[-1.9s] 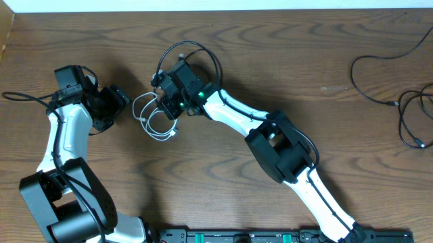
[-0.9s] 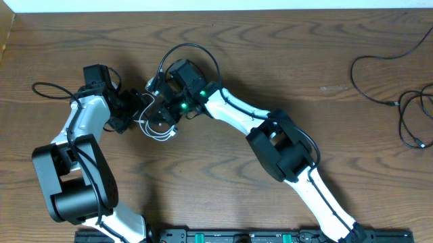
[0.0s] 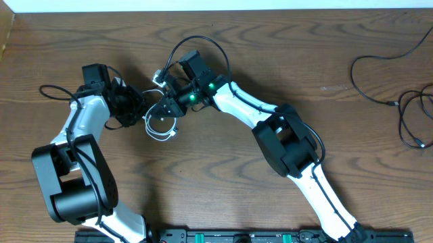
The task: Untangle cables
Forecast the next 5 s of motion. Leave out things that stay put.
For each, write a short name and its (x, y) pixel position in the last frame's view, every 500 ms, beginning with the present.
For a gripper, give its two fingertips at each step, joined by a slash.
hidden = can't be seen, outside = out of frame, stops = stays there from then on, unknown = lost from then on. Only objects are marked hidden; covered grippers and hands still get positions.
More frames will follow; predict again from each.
short black cable: (170, 100) (174, 96) (180, 93) (188, 90) (192, 90) (196, 90) (200, 90) (200, 94) (199, 98) (199, 101) (198, 102)
robot's left gripper: (152, 105)/(152, 104) (152, 104)/(153, 103) (155, 103)/(156, 102) (163, 105)/(164, 104) (179, 110)/(180, 109) (178, 110)/(179, 110) (173, 115)/(174, 115) stops
robot's right gripper: (153, 114)/(154, 112) (156, 108)/(162, 105) (169, 99)/(179, 99) (174, 91)/(181, 93) (182, 91)/(189, 96) (184, 95)/(186, 96) (188, 88)/(188, 88) (180, 93)/(184, 92) (182, 97)/(186, 97) (186, 104)/(189, 103) (181, 106)/(184, 106)

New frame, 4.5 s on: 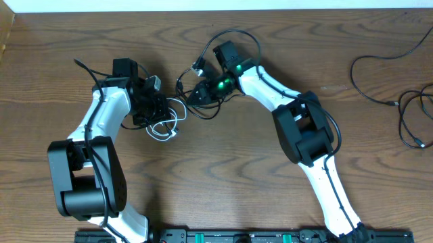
short black cable: (199, 101) (198, 102) (197, 103) (196, 104) (196, 108) (196, 110) (196, 111) (196, 115) (197, 116) stops
robot's right gripper: (187, 103)/(190, 103) (181, 106)/(184, 106) (181, 107)/(184, 107) (182, 99)/(185, 99) (188, 105)/(192, 104) (186, 105)/(190, 104) (188, 108)/(193, 107) (180, 114)/(185, 112) (178, 111)/(182, 110) (176, 108)/(181, 107) (185, 113)/(191, 112)

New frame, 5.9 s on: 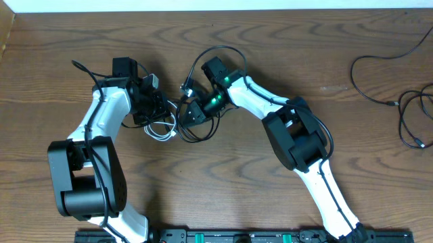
white cable: (161, 124) (160, 124) (160, 125) (159, 125) (160, 125) (163, 123) (171, 112) (179, 100) (187, 87) (197, 68) (203, 61)
short black cable: (196, 124) (193, 123) (190, 121) (187, 120) (192, 120) (194, 119) (190, 112) (186, 106) (182, 101) (181, 101) (162, 93)
robot's left gripper: (171, 113)/(172, 113) (171, 112)/(172, 112) (171, 112)/(172, 112) (169, 113)/(170, 112) (170, 112)/(171, 112) (169, 113)/(170, 113) (164, 102)/(165, 101) (155, 96)/(156, 95) (151, 97)/(152, 96) (153, 96)/(154, 96) (118, 63)/(119, 63)
robot's right gripper: (181, 126)/(183, 125) (175, 127)/(177, 126) (173, 120)/(177, 120) (169, 113)/(175, 113) (165, 112)/(171, 113) (182, 116)/(182, 116) (201, 92)/(201, 92) (213, 61)/(213, 61) (211, 43)/(211, 43) (218, 10)/(218, 10) (254, 2)/(254, 2)

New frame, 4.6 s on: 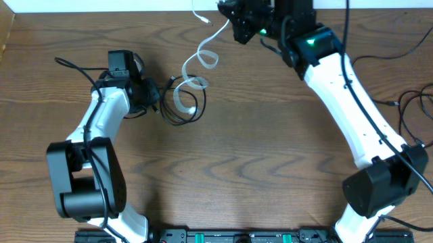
white cable: (198, 65) (203, 62) (215, 67) (255, 66) (292, 58) (310, 66) (296, 76) (266, 92) (263, 96) stops
short black cable: (181, 101) (156, 95) (129, 105) (147, 113) (156, 106) (167, 108) (173, 107) (176, 107) stops
robot's left gripper: (155, 95)/(156, 95) (111, 62)/(112, 61) (73, 79)/(74, 78) (65, 92)/(66, 91) (71, 112)/(71, 111) (90, 128)/(91, 124) (114, 135)/(128, 112) (121, 121)/(140, 100) (146, 113)/(169, 97) (165, 107)/(182, 97) (186, 101)/(203, 95)
robot's right gripper: (221, 7)/(221, 7) (262, 1)/(262, 1) outside outside outside (431, 8)/(431, 8) (389, 22)/(389, 22) (321, 47)/(331, 50) (310, 43)/(329, 47) (260, 39)/(278, 37) (235, 66)/(252, 62)

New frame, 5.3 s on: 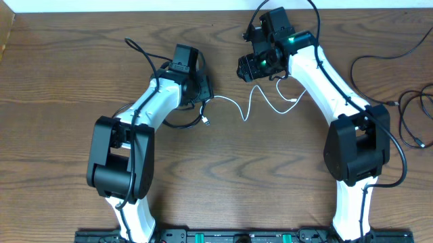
white cable: (262, 99) (262, 99) (258, 95) (250, 97) (246, 99) (242, 99) (242, 99) (242, 99) (242, 99) (246, 93) (252, 85)
short black cable: (176, 107) (176, 107) (173, 95) (170, 95) (177, 89) (169, 90) (169, 91) (169, 93) (170, 95) stops
robot's left gripper: (197, 95)/(214, 91) (207, 89)/(216, 87) (204, 60)/(206, 60) (188, 51)/(189, 51) (186, 51)/(187, 51) (163, 48)/(164, 47) (164, 50)/(164, 50) (166, 58)/(166, 57) stops
robot's right gripper: (238, 73)/(256, 69) (239, 73)/(255, 69) (252, 61)/(254, 60) (241, 52)/(247, 52) (232, 54)/(241, 55) (216, 63)/(230, 63) (198, 74)/(214, 79) (189, 79)/(204, 86) (187, 81)/(202, 87) (184, 87)/(197, 92) (193, 77)/(193, 77)

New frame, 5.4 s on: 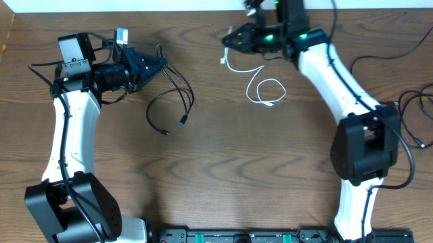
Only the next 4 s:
white cable: (256, 80) (277, 73) (323, 71) (392, 74) (369, 87) stops
short black cable: (173, 96) (172, 100) (212, 91) (219, 92) (218, 101) (218, 108) (211, 114) (207, 117) (208, 113)
robot's left gripper: (166, 61)/(166, 61) (189, 69)/(190, 69) (239, 54)/(240, 54) (240, 59)/(241, 59) (228, 75)/(241, 70) (182, 98)/(210, 88) (140, 101)/(166, 86) (111, 111)/(134, 91) (112, 120)/(135, 101)
robot's right gripper: (226, 42)/(226, 42) (306, 51)/(306, 51) (395, 49)/(395, 49) outside (362, 32)/(388, 43) (285, 47)/(311, 45) (204, 87)/(223, 72) (166, 118)/(176, 103) (173, 123)/(179, 114)

